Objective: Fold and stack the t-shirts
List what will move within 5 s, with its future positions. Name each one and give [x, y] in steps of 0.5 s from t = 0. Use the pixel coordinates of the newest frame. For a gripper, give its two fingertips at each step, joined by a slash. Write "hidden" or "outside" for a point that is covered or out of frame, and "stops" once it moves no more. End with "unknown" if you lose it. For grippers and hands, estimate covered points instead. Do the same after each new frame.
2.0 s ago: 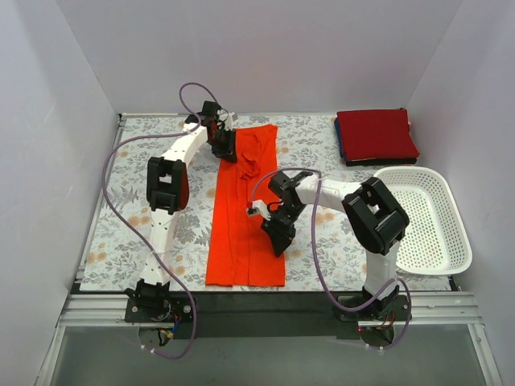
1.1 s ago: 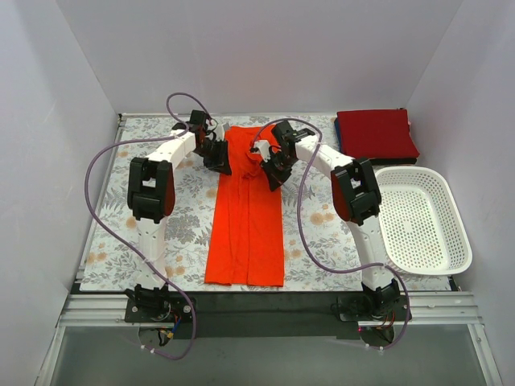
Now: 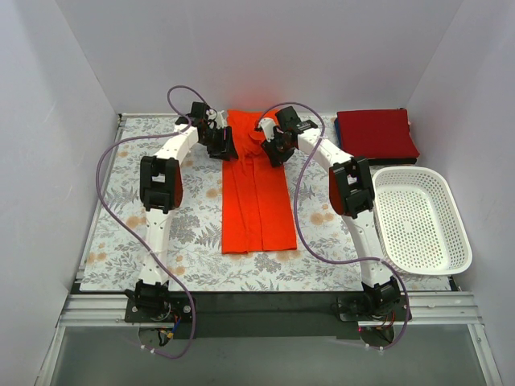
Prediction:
orange t-shirt: [256, 184] [256, 184] [255, 183] [255, 183] [255, 183] [255, 182] [253, 187] [252, 189] [253, 180] [253, 173] [252, 167]
robot's left gripper: [229, 160]/[237, 158] [216, 121]/[235, 125] [227, 207]/[233, 228] [231, 237]/[233, 253] [230, 244]/[232, 258] [232, 249]/[233, 255] [229, 259]/[229, 261] [227, 251]/[227, 253] [229, 212]/[229, 213] [227, 183]/[227, 184] [226, 170]/[227, 171]
robot's right gripper: [273, 166]/[279, 160] [272, 139]/[285, 118] [283, 232]/[283, 214] [286, 246]/[285, 236] [285, 252]/[284, 245] [280, 249]/[280, 248] [283, 257]/[283, 257] [281, 243]/[281, 243] [277, 209]/[277, 209] [274, 179]/[274, 179] [271, 167]/[271, 167]

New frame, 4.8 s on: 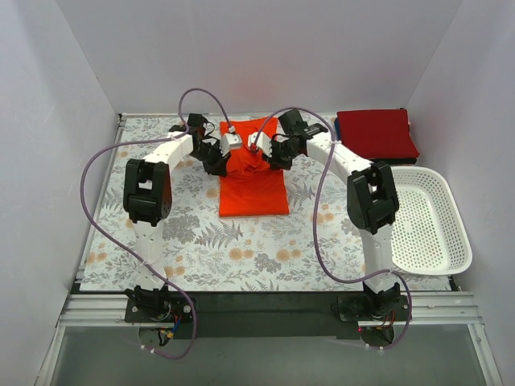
robot's left gripper: [227, 175]/[227, 176] [225, 169]/[225, 170] [223, 158]/[227, 165] [229, 169]/[237, 170] [240, 203]/[248, 196] [235, 209]/[242, 201] [234, 204]/[241, 198] [229, 208]/[236, 202] [218, 198]/[224, 204] [227, 208]/[230, 219] [225, 207]/[227, 218]
robot's right gripper: [272, 169]/[272, 169] [271, 166]/[271, 166] [269, 160]/[271, 150] [264, 171]/[265, 169] [264, 208]/[265, 207] [278, 215]/[279, 215] [262, 204]/[265, 203] [273, 208]/[276, 207] [279, 196]/[282, 186] [280, 212]/[281, 201] [281, 207]/[281, 205]

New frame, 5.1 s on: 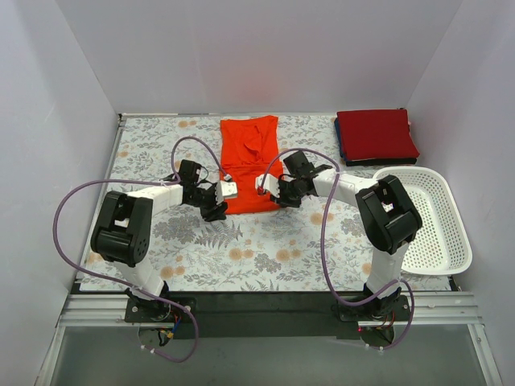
orange t-shirt: [251, 166] [251, 166] [252, 161] [256, 185] [255, 211] [256, 208] [259, 215] [261, 227] [263, 227] [268, 220] [268, 220]
robot's left gripper: [225, 208]/[227, 218] [226, 208]/[226, 209] [225, 189]/[226, 190] [221, 212]/[221, 213] [225, 189]/[226, 190] [231, 181]/[232, 182] [230, 197]/[231, 198] [231, 200]/[231, 201] [233, 197]/[234, 198] [234, 178]/[237, 181] [232, 183]/[237, 188]
robot's right gripper: [281, 206]/[281, 205] [281, 204]/[281, 204] [284, 185]/[284, 185] [291, 217]/[291, 217] [291, 194]/[291, 194] [287, 183]/[287, 183] [287, 197]/[287, 197] [291, 201]/[291, 201] [290, 201]/[290, 201] [295, 195]/[296, 193] [294, 195]/[297, 189]

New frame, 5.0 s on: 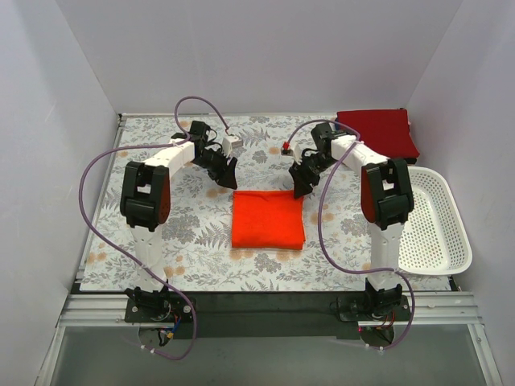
orange t-shirt: [268, 220] [268, 220] [268, 219] [270, 215] [272, 203] [271, 198] [271, 197] [271, 191] stops
robot's left gripper: [232, 182]/[237, 188] [234, 191]/[237, 194] [237, 193]/[237, 193] [239, 186]/[240, 186] [239, 176]/[240, 176] [231, 160]/[243, 157] [254, 181]/[265, 169] [248, 176]/[256, 162] [256, 197]/[266, 182] [253, 191]/[261, 180] [255, 213]/[263, 198]
robot's right gripper: [294, 197]/[298, 190] [296, 192]/[297, 190] [299, 190]/[299, 190] [301, 190]/[301, 190] [301, 175]/[301, 175] [288, 151]/[301, 140] [272, 177]/[284, 181] [281, 164]/[293, 168] [269, 193]/[279, 199] [276, 186]/[287, 190] [279, 206]/[288, 215]

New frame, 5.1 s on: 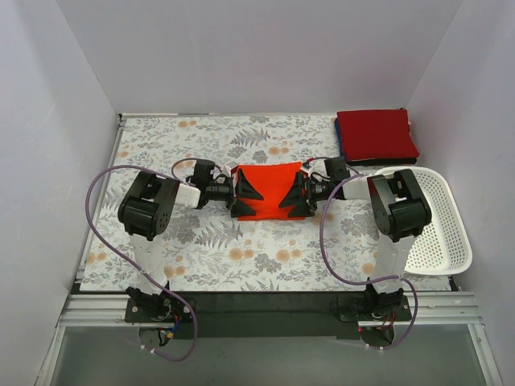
robot's left gripper: [255, 213]/[263, 198] [256, 202]/[265, 194] [245, 210]/[255, 200] [260, 181]/[269, 192] [289, 206]/[290, 218] [300, 207]/[299, 215] [300, 215]/[299, 222] [301, 216]/[301, 218] [302, 210]/[302, 211] [302, 202]/[303, 204] [303, 202]/[303, 203]
robot's right gripper: [279, 206]/[288, 215] [280, 200]/[289, 204] [285, 213]/[295, 217] [308, 180]/[325, 177] [318, 188]/[336, 192] [313, 195]/[330, 203] [312, 193]/[327, 202] [309, 195]/[323, 205] [300, 185]/[313, 198] [293, 183]/[302, 196] [289, 177]/[296, 187]

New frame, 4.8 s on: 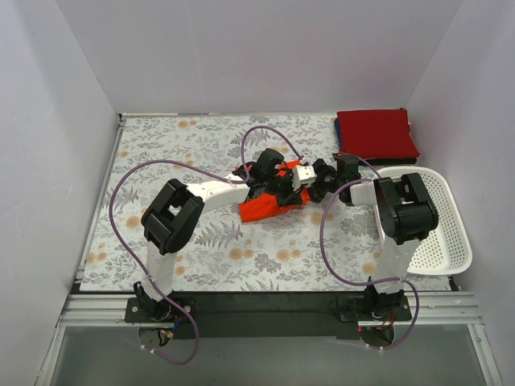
orange t-shirt: [272, 191] [274, 191] [281, 180] [301, 156] [331, 125] [336, 122] [353, 119] [352, 109] [358, 111] [368, 121] [373, 130]
robot's left gripper: [302, 202]/[303, 204] [305, 199]/[305, 200] [291, 183]/[297, 195] [263, 173]/[279, 187] [259, 181]/[275, 194] stops
robot's right gripper: [292, 180]/[299, 192] [287, 178]/[292, 185] [292, 167]/[292, 167] [307, 142]/[307, 142] [328, 110]/[328, 110] [335, 106]/[335, 106] [358, 103]/[358, 103] [356, 93]/[356, 93] [365, 94]/[365, 94] [373, 104]/[373, 104] [382, 108]/[392, 106]

